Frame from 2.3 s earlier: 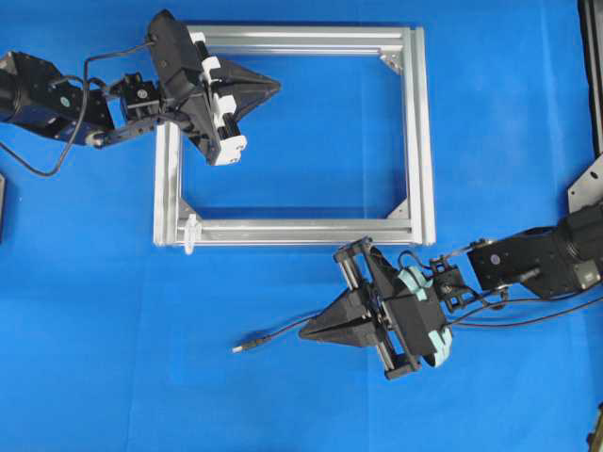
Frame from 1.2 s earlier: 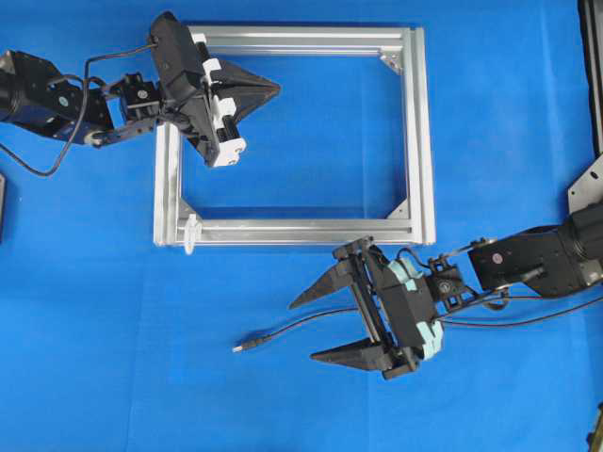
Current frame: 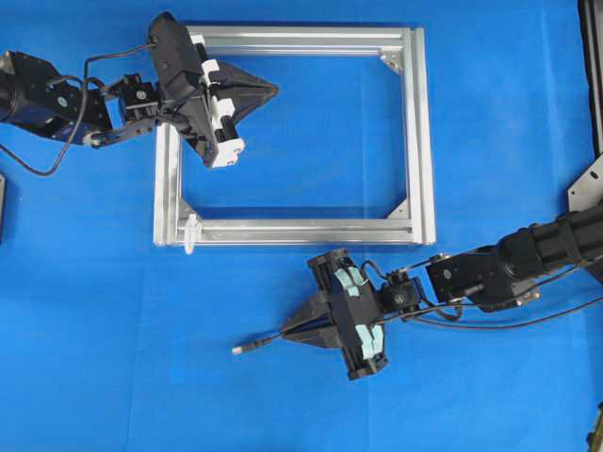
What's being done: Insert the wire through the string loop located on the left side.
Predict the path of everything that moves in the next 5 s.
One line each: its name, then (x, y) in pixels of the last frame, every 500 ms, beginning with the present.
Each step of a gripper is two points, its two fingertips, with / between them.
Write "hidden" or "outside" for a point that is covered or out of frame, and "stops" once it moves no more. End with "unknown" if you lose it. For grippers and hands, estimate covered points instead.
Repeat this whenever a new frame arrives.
black wire with USB plug: (417, 320) (417, 325) (416, 321) (416, 321) (416, 321) (416, 321) (414, 295) (410, 262) (406, 259) (396, 269) (394, 270)
robot's right gripper: (286, 341)/(284, 333) (285, 338)/(285, 337) (286, 335)/(286, 334) (287, 335)/(287, 334) (287, 335)/(287, 334) (287, 335)/(287, 334) (281, 312)/(280, 311) (277, 238)/(277, 237) (273, 235)/(273, 234) (249, 238)/(249, 237) (245, 239)/(245, 238)

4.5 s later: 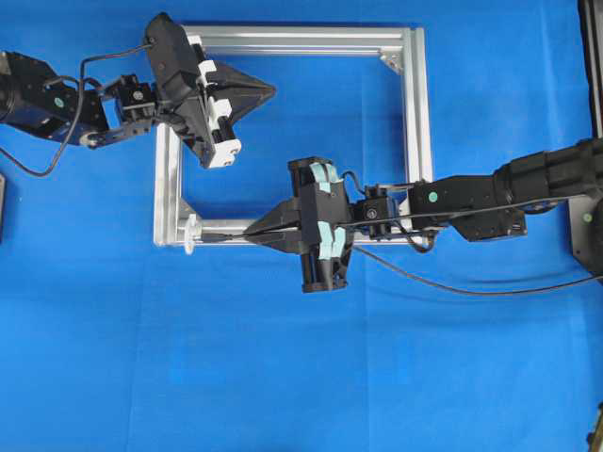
black wire with USB plug: (396, 269) (394, 270) (394, 270) (394, 270) (391, 272) (377, 276) (370, 278) stops
robot's left gripper: (274, 88)/(276, 92) (274, 88)/(276, 92) (274, 88)/(276, 92) (274, 88)/(276, 92) (274, 88)/(276, 92) (275, 90)/(276, 94) (273, 92)/(275, 96) (249, 96)/(251, 100) (171, 111)/(172, 115) (144, 116)/(146, 120) (152, 210)/(151, 215)
robot's right gripper: (248, 238)/(248, 237) (245, 239)/(245, 238) (245, 239)/(245, 238) (245, 239)/(245, 238) (242, 240)/(242, 239) (206, 243)/(206, 242) (196, 243)/(196, 242) stops

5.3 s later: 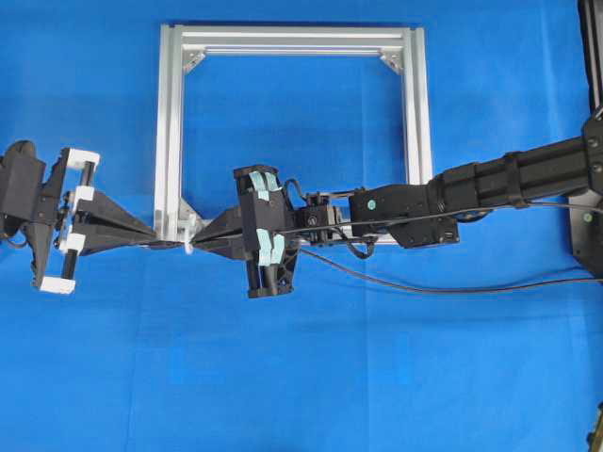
black wire with USB plug: (369, 278) (369, 278) (369, 278) (369, 278) (369, 278) (369, 278) (369, 280) (369, 281) (358, 283) (336, 286) (325, 286)
robot's left gripper: (151, 234)/(150, 239) (161, 216)/(152, 264) (165, 210)/(154, 275) (180, 219)/(171, 280) (179, 219)/(170, 280) (177, 234)/(173, 265) (176, 244)/(175, 252) (175, 243)/(174, 252) (153, 242)/(151, 251) (106, 242)/(105, 251) (85, 240)/(83, 249)
robot's right gripper: (196, 243)/(196, 242) (196, 243)/(196, 242) (196, 243)/(196, 242) (196, 243)/(196, 242) (196, 243)/(196, 242) (196, 243)/(196, 242) (197, 244)/(197, 243) (198, 270)/(197, 217) (200, 273)/(200, 214) stops

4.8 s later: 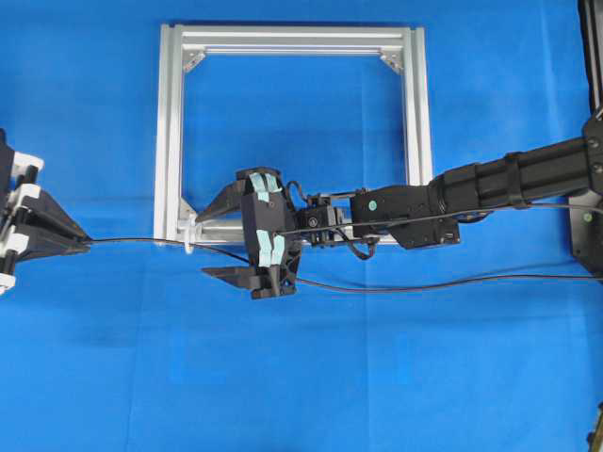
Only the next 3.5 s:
black wire with USB plug: (325, 286) (325, 286) (332, 280) (342, 271) stops
robot's left gripper: (89, 241)/(87, 249) (86, 241)/(84, 250) (86, 239)/(84, 252) (87, 220)/(78, 272) (84, 207)/(70, 262) (84, 188)/(71, 245) stops
robot's right gripper: (201, 274)/(201, 215) (203, 275)/(203, 216) (203, 275)/(202, 217) (203, 275)/(202, 217) (195, 264)/(195, 198) (198, 256)/(198, 188) stops

